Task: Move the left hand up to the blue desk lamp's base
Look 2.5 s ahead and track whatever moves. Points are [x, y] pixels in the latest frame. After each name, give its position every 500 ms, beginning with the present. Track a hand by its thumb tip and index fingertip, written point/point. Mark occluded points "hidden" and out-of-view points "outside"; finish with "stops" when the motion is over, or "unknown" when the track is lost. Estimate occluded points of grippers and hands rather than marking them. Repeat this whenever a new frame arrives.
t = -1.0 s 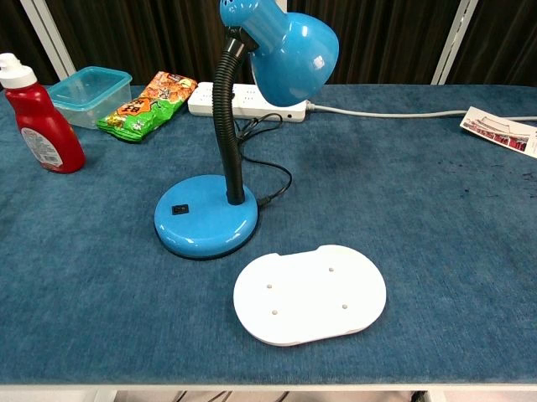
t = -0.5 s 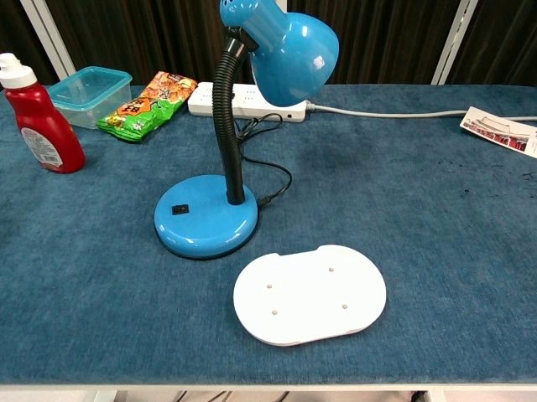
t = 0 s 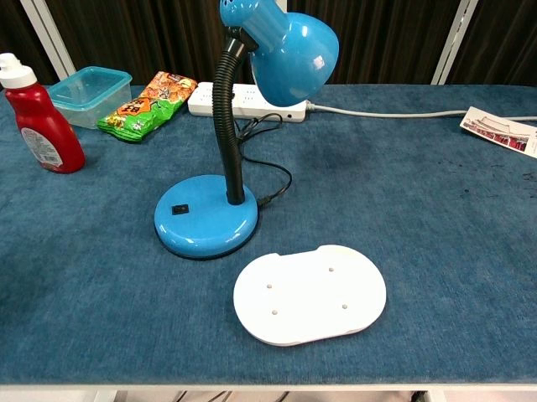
robot hand: outside [88, 245]/[145, 178] [122, 255]/[179, 195] [125, 260]/[181, 209] [115, 245]/[168, 191] [89, 184]/[127, 107]

